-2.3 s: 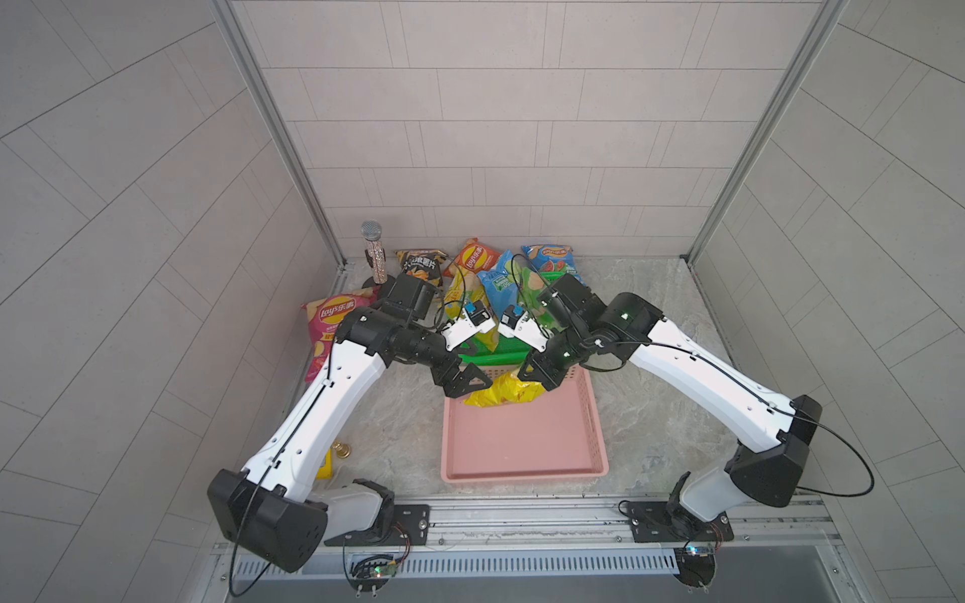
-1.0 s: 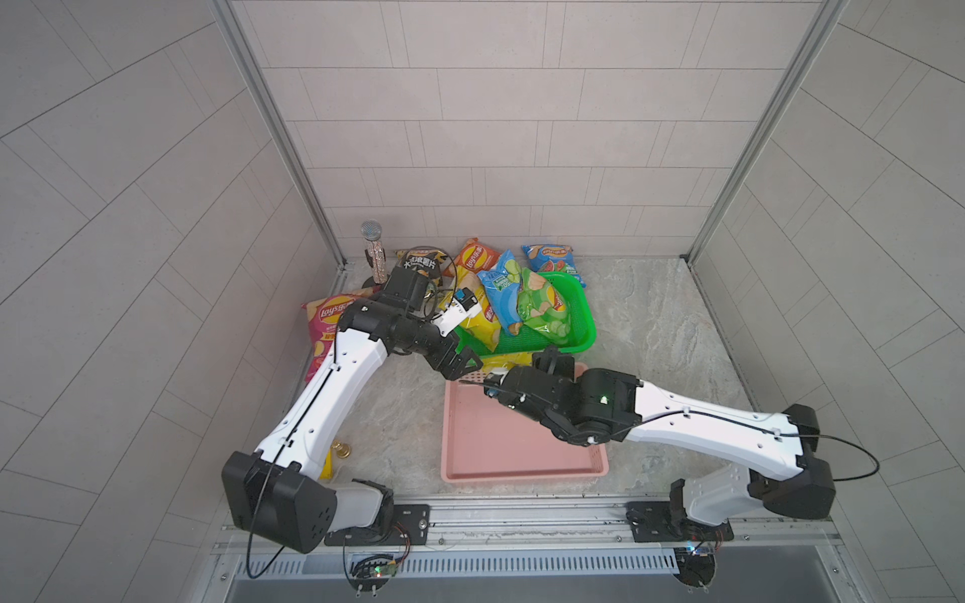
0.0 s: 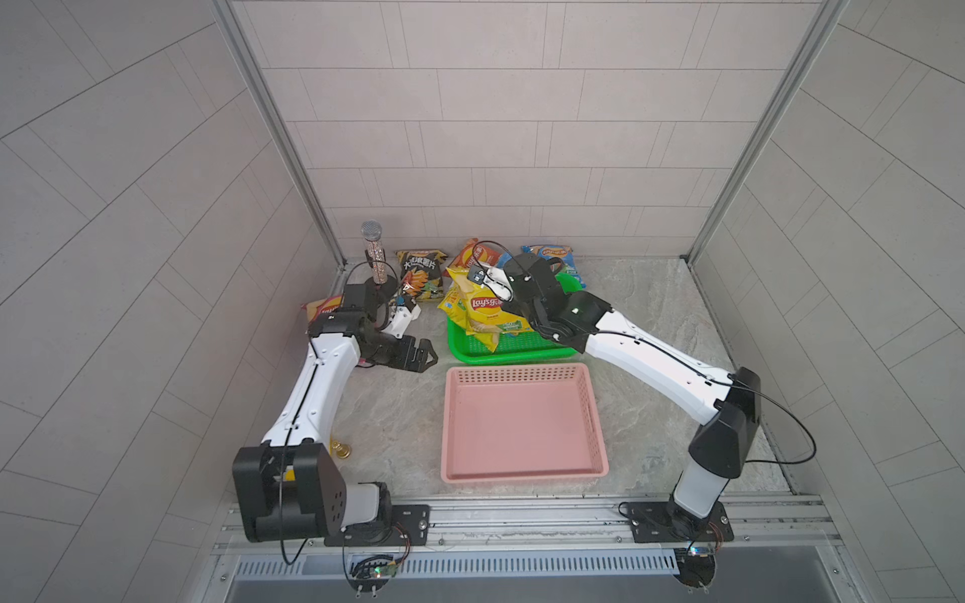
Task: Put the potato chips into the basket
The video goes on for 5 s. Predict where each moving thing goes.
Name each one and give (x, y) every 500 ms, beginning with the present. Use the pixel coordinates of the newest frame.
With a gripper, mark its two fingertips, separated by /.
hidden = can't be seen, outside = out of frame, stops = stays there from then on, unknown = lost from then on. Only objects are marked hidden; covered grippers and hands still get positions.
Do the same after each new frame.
yellow Lay's chip bag: (485, 306) (490, 313) (501, 324) stops
right gripper: (504, 305)/(507, 311) (505, 309)/(510, 316) (516, 318)/(523, 327) (552, 298)/(559, 313) (560, 300)/(564, 313) (556, 301)/(560, 309) (571, 297)/(575, 304) (571, 292)/(576, 302) (580, 288)/(584, 299) (577, 299)/(579, 308) (582, 301)/(584, 308)

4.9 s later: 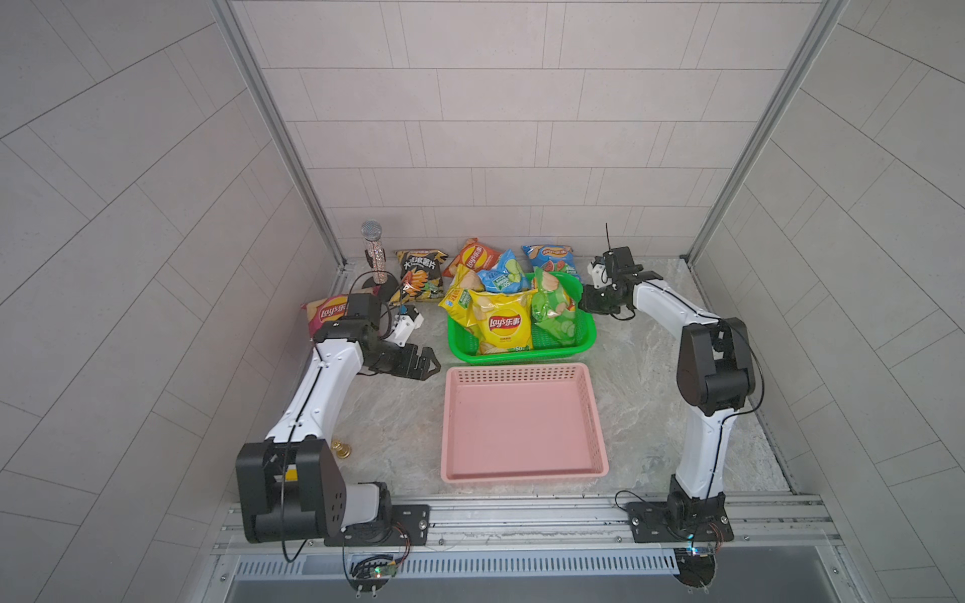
yellow Lay's chip bag: (504, 323) (525, 318) (549, 313) (572, 306) (596, 300) stops
green plastic basket: (520, 321) (543, 319) (568, 317) (592, 315) (616, 314) stops
yellow chip bag: (466, 300) (490, 293) (520, 286) (549, 279) (578, 271) stops
light blue chip bag: (502, 286) (529, 282) (560, 278) (590, 275) (621, 272) stops
green chip bag: (553, 308) (576, 307) (600, 309) (624, 312) (647, 315) stops
dark blue chip bag: (550, 264) (550, 264) (564, 263) (587, 261) (611, 260) stops
pink plastic basket: (523, 422) (523, 422) (523, 422) (523, 422) (523, 422) (523, 422) (523, 422) (519, 414) (502, 390) stops
left gripper: (433, 372)/(440, 362) (434, 372)/(442, 362) (434, 372)/(442, 362) (434, 372)/(442, 362) (434, 372)/(442, 362) (434, 372)/(442, 362) (434, 372)/(442, 362) (434, 372)/(442, 362) (434, 372)/(442, 362) (406, 386)/(419, 371) (378, 399)/(397, 380)
right gripper: (579, 301)/(581, 308) (602, 305)/(604, 311) (630, 309)/(631, 316) (657, 313)/(657, 320) (684, 316)/(682, 325) (637, 350)/(637, 363) (590, 381)/(592, 396) (577, 381)/(580, 393) (559, 363)/(562, 374) (562, 356)/(565, 366) (565, 348)/(568, 359)

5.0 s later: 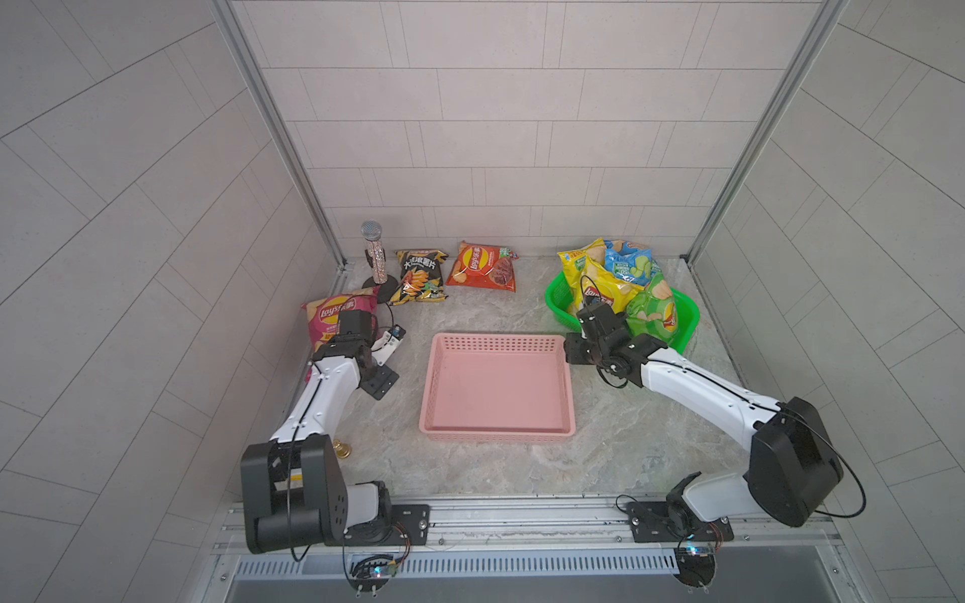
magenta Lay's chip bag: (339, 330) (340, 328) (341, 326) (341, 326) (339, 326) (341, 326) (343, 326) (346, 328) (349, 337) (358, 364) (395, 371)
left gripper: (378, 399)/(397, 380) (381, 387)/(399, 373) (383, 375)/(401, 365) (382, 372)/(400, 363) (384, 370)/(407, 359) (385, 366)/(409, 359) (380, 361)/(404, 357) (376, 361)/(398, 360) (373, 356)/(388, 356) (368, 347)/(378, 347) (394, 342)/(403, 342)

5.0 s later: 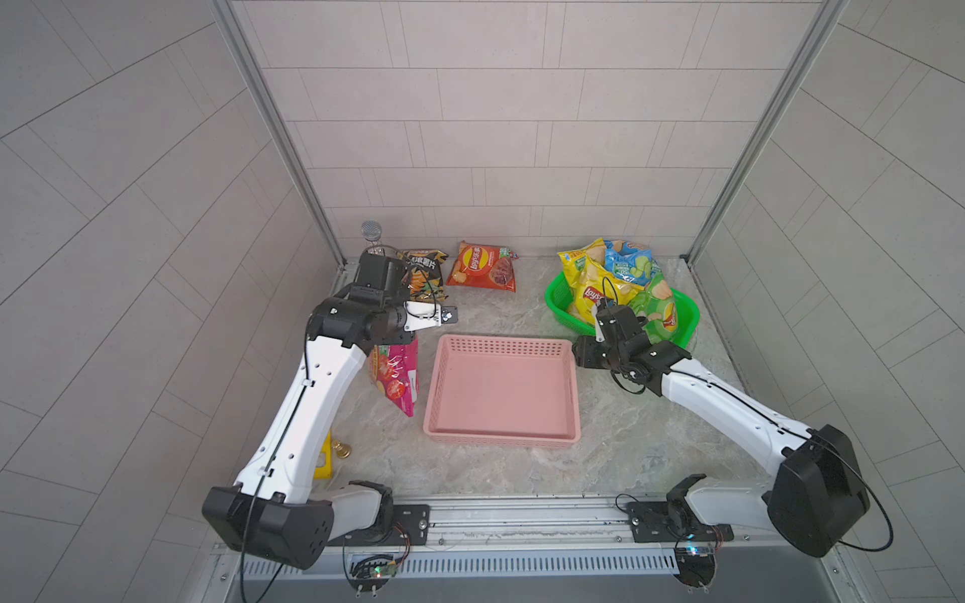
magenta Lay's chip bag: (395, 371) (426, 365) (459, 371) (480, 380) (470, 384) (482, 386) (485, 382) (488, 378) (495, 375) stops
left gripper: (394, 342)/(403, 342) (422, 333)/(431, 333) (454, 339)/(463, 339) (477, 347)/(485, 347) (487, 354)/(496, 354) (511, 353)/(523, 353) (468, 352)/(482, 340) (432, 355)/(448, 335) (428, 375)/(442, 357) (425, 388)/(437, 372) (424, 388)/(436, 371)
right gripper: (571, 350)/(574, 360) (571, 351)/(574, 362) (574, 352)/(577, 363) (574, 354)/(577, 365) (574, 354)/(577, 365) (576, 356)/(579, 366) (548, 363)/(553, 376) (526, 368)/(532, 384) (524, 363)/(530, 380) (530, 358)/(536, 376) (539, 354)/(544, 370)

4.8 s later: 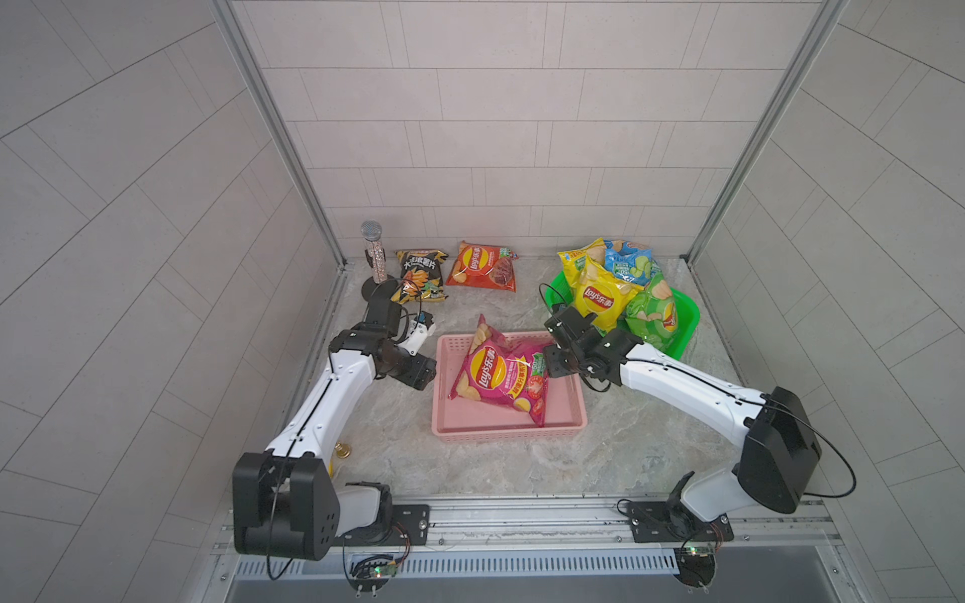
left gripper: (424, 387)/(436, 371) (424, 389)/(436, 372) (425, 386)/(437, 369) (424, 379)/(436, 363) (431, 338)/(445, 321) (439, 321)/(454, 304) (448, 313)/(465, 297) (449, 307)/(467, 292) (446, 318)/(466, 309) stops
right gripper: (543, 356)/(549, 374) (531, 351)/(535, 363) (516, 357)/(523, 369) (529, 345)/(537, 361) (551, 341)/(560, 360) (569, 342)/(577, 364) (611, 323)/(615, 346) (610, 333)/(615, 355) stops

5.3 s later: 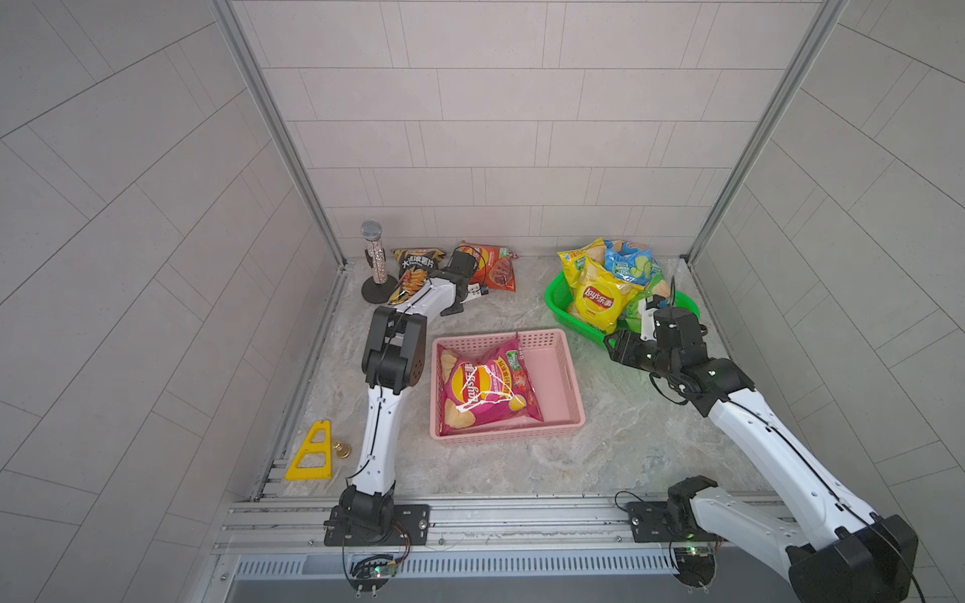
black chip bag: (418, 276) (418, 276) (421, 279) (433, 293) stops
left gripper: (443, 315)/(461, 311) (443, 314)/(458, 310) (441, 306)/(454, 301) (438, 287)/(448, 282) (435, 286)/(446, 279) (428, 305)/(440, 294) (422, 323)/(434, 309) (421, 325)/(433, 312) (421, 326)/(433, 312) (424, 323)/(433, 312) (416, 315)/(424, 306)

